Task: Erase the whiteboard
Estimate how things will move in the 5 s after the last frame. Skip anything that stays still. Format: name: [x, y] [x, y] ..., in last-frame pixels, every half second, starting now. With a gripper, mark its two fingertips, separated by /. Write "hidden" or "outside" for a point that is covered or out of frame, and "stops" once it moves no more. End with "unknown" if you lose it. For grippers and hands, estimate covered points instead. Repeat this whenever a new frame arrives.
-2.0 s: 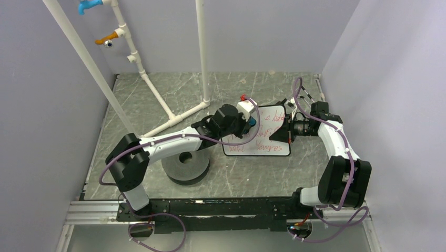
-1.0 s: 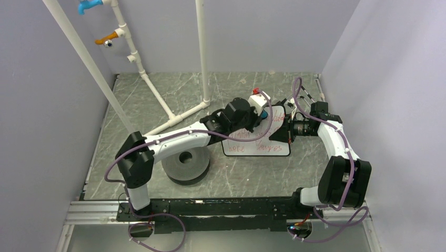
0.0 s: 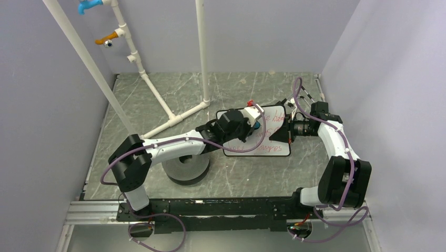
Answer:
blue and black eraser: [255, 127] [259, 115] [265, 124] [264, 119] [270, 122] [270, 127] [272, 117] [274, 119] [269, 114] [273, 113] [254, 112]
robot's left gripper: [252, 126]/[252, 127] [257, 116]/[257, 117] [262, 126]/[263, 126] [259, 115]/[259, 115] [266, 121]/[267, 121] [263, 124]/[264, 125] [264, 112]/[264, 112] [271, 118]/[271, 118] [262, 113]/[262, 114] [268, 113]/[269, 113] [266, 124]/[267, 124]

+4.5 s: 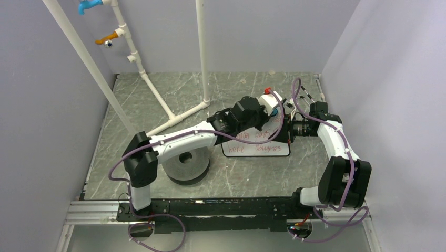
blue and black eraser: [273, 113] [252, 112] [232, 111] [230, 112] [246, 114] [242, 114] [250, 115] [277, 118] [280, 117] [264, 126] [243, 143]
robot's left gripper: [269, 114]/[269, 115] [265, 125]/[265, 125] [227, 112]/[227, 112] [232, 113]/[233, 113] [264, 114]/[264, 114] [232, 113]/[233, 113] [247, 120]/[248, 120] [277, 118]/[277, 119] [277, 117]/[278, 118] [262, 124]/[262, 124] [237, 134]/[238, 134]

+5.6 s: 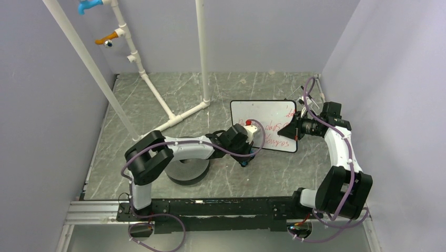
whiteboard with red writing: [264, 125] [264, 125] [264, 125] [264, 119] [257, 112] [251, 112] [248, 113] [245, 115] [238, 112] [235, 113] [235, 117]
robot's left gripper: [247, 157]/[249, 158] [241, 156]/[250, 162] [240, 154]/[251, 163] [217, 124]/[230, 131] [214, 108]/[221, 115] [221, 104]/[222, 110] [221, 103]/[221, 103] [220, 104]/[220, 105] [217, 101]/[217, 101] [217, 109]/[218, 109] [219, 110]/[219, 110]
robot's right gripper: [278, 132]/[279, 132] [278, 132]/[279, 132] [278, 132]/[279, 132] [278, 132]/[278, 132] [274, 119]/[274, 119] [269, 119]/[269, 119] [268, 121]/[268, 121] [266, 124]/[268, 120] [284, 119]/[293, 113] [263, 164]/[262, 143] [251, 176]/[244, 159]

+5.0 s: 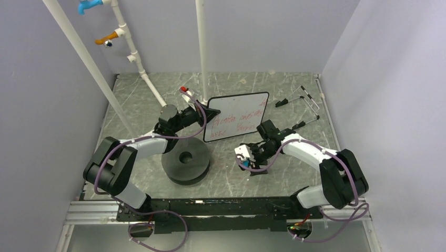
blue and black eraser: [247, 163] [247, 163] [247, 163] [247, 163] [266, 121] [268, 106] [267, 105] [267, 108] [267, 111] [268, 112] [271, 97]
robot's left gripper: [219, 110]/[219, 110] [218, 110]/[219, 111] [218, 111]/[218, 111] [218, 112]/[218, 112] [219, 115]/[219, 115] [223, 116]/[223, 117] stops
robot's right gripper: [251, 175]/[244, 158] [249, 170]/[245, 159] [248, 168]/[245, 159] [247, 163]/[247, 162] [269, 118]/[270, 118] [266, 104]/[267, 103] [266, 109]/[267, 109] [266, 112]/[267, 111] [267, 104]/[268, 103] [266, 111]/[267, 111] [269, 101]/[270, 100]

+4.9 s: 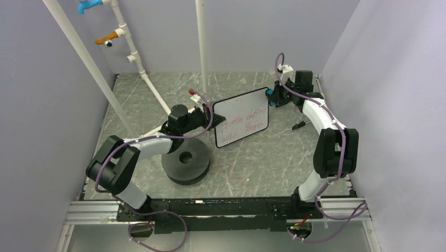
blue and black eraser: [271, 97] [272, 96] [272, 97] [271, 111] [263, 119] [249, 125] [238, 130] [248, 131] [256, 134] [256, 137] [255, 138]
robot's right gripper: [270, 98]/[271, 98] [268, 117]/[269, 116] [271, 95]/[272, 94] [269, 116]/[270, 116] [263, 107]/[264, 106] [235, 128]/[235, 127] [236, 129]/[237, 127] [253, 119]/[254, 118] [256, 137]/[256, 136] stops

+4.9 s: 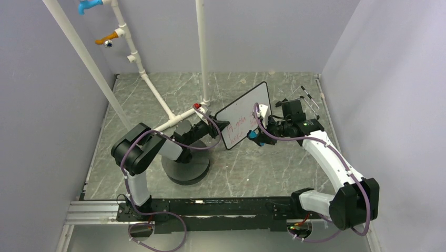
blue and black eraser: [256, 138] [247, 137] [239, 128] [233, 132] [237, 127] [233, 130] [234, 131] [233, 139] [238, 124] [233, 138] [236, 133]
robot's right gripper: [255, 139]/[256, 138] [249, 140]/[250, 138] [241, 125]/[241, 124] [233, 133]/[234, 132] [237, 127]/[237, 126] [235, 128]/[236, 127] [234, 129]/[234, 128] [234, 143]/[234, 142] [238, 125]/[239, 123] [235, 139]/[235, 138] [235, 134]/[235, 133]

